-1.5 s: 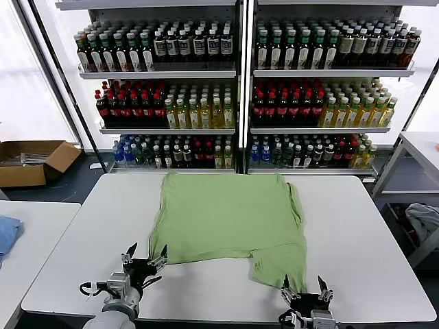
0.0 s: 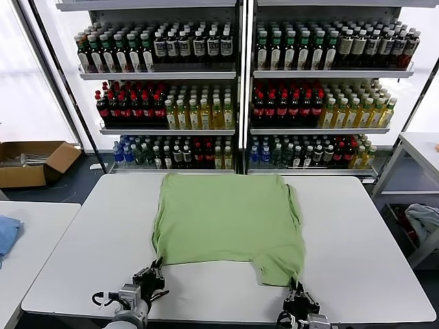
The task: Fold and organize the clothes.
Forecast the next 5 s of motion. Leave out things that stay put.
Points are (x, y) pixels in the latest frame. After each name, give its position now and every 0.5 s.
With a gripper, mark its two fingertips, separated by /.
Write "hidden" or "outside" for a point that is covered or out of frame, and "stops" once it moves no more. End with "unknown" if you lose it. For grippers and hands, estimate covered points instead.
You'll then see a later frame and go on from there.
green polo shirt: (232, 223) (230, 214) (229, 204) (228, 202) (228, 201) (228, 201) (228, 201) (228, 201) (228, 201) (230, 203) (233, 222)
robot's left gripper: (161, 260)/(162, 260) (159, 237)/(160, 237) (162, 210)/(163, 210) (167, 198)/(169, 198) (162, 198)/(171, 198) (152, 203)/(175, 203) (148, 211)/(172, 212) (146, 213)/(171, 215) (154, 220)/(167, 221) (158, 224)/(160, 224) (155, 234)/(156, 234)
robot's right gripper: (294, 284)/(292, 284) (303, 246)/(300, 246) (298, 205)/(296, 205) (288, 185)/(286, 186) (285, 184)/(274, 185) (293, 187)/(268, 185) (308, 205)/(282, 204) (310, 220)/(285, 218) (301, 227)/(289, 226) (300, 234)/(298, 234) (307, 249)/(305, 249)

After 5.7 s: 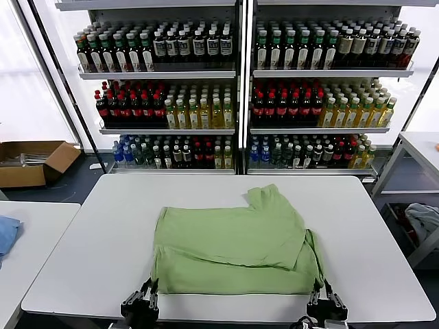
green polo shirt: (237, 248) (237, 248) (237, 248) (237, 248) (237, 248) (237, 248) (237, 248) (237, 248) (237, 248) (236, 250) (236, 258)
robot's left gripper: (152, 277)/(160, 279) (140, 237)/(168, 241) (160, 203)/(186, 210) (159, 195)/(182, 200) (156, 199)/(177, 202) (154, 205)/(176, 208) (165, 210)/(178, 212) (174, 210)/(176, 210) (169, 201)/(170, 201) (165, 208)/(166, 208) (165, 228)/(167, 228)
robot's right gripper: (333, 278)/(319, 277) (355, 226)/(321, 225) (312, 185)/(287, 188) (295, 176)/(273, 179) (289, 182)/(268, 184) (286, 190)/(264, 192) (283, 198)/(267, 199) (277, 200)/(273, 201) (275, 189)/(274, 189) (290, 195)/(289, 195) (307, 229)/(306, 229)

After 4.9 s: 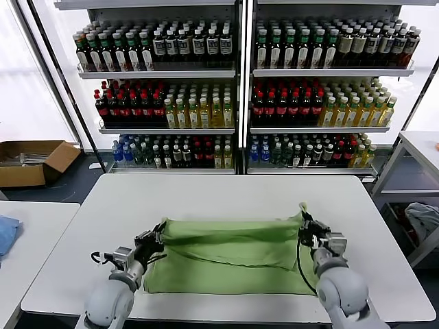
green polo shirt: (236, 257) (237, 261) (239, 266) (239, 266) (239, 266) (237, 266) (227, 264) (205, 261) (173, 258) (142, 255) (134, 253)
robot's left gripper: (165, 223)/(166, 223) (165, 238)/(167, 239) (161, 242)/(171, 245) (141, 241)/(167, 245) (143, 249)/(170, 249) (153, 255)/(169, 254) (156, 252)/(158, 252) (73, 231)/(75, 231) (42, 208)/(44, 208) (133, 225)/(135, 225) (164, 235)/(166, 236)
robot's right gripper: (306, 222)/(304, 221) (310, 246)/(308, 245) (318, 250)/(310, 250) (340, 231)/(311, 229) (340, 228)/(307, 226) (338, 225)/(305, 223) (339, 220)/(306, 218) (336, 212)/(303, 210) (335, 212)/(302, 209) (342, 220)/(309, 217) (339, 229)/(306, 225)

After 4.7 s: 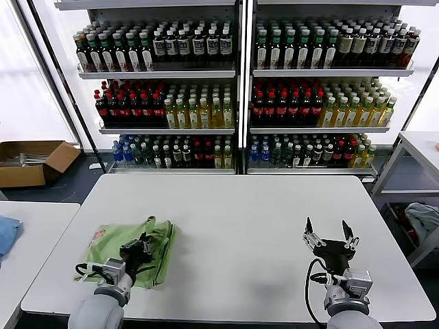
green polo shirt: (129, 254) (137, 252) (143, 253) (147, 255) (147, 255) (148, 255) (150, 255) (131, 251) (94, 242) (68, 235) (125, 238)
robot's left gripper: (151, 230)/(153, 230) (172, 241)/(176, 242) (182, 236)/(201, 238) (122, 213)/(151, 214) (102, 225)/(130, 224) (104, 235)/(130, 235) (116, 242)/(130, 242) (118, 243)/(120, 243) (51, 223)/(53, 223) (44, 210)/(46, 210) (156, 223)/(157, 223)
robot's right gripper: (342, 225)/(308, 222) (337, 229)/(304, 226) (328, 228)/(296, 226) (317, 224)/(285, 222) (309, 222)/(278, 222) (306, 225)/(275, 224) (305, 224)/(274, 224) (313, 217)/(281, 216) (314, 212)/(281, 211) (317, 217)/(285, 215) (323, 230)/(290, 228)

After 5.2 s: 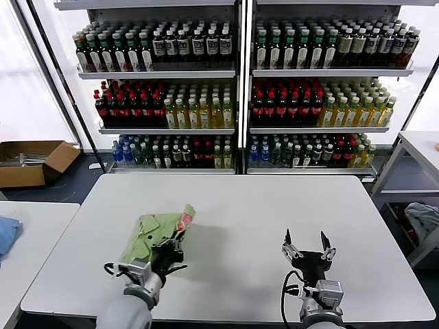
green polo shirt: (155, 239) (200, 248) (200, 248) (200, 247) (203, 246) (221, 241) (248, 237) stops
robot's left gripper: (182, 227)/(184, 228) (214, 221)/(228, 224) (184, 217)/(211, 221) (150, 217)/(179, 220) (141, 220)/(170, 222) (140, 221)/(169, 222) (147, 225)/(176, 226) (152, 231)/(181, 232) (154, 234)/(183, 236) (151, 230)/(180, 230) (139, 220)/(169, 219)
robot's right gripper: (320, 234)/(288, 232) (308, 239)/(277, 236) (275, 244)/(248, 239) (246, 253)/(227, 250) (233, 255)/(228, 254) (255, 240)/(253, 240) (295, 229)/(284, 230) (294, 248)/(267, 248) (290, 260)/(263, 258) (311, 234)/(281, 235) (346, 224)/(313, 224)

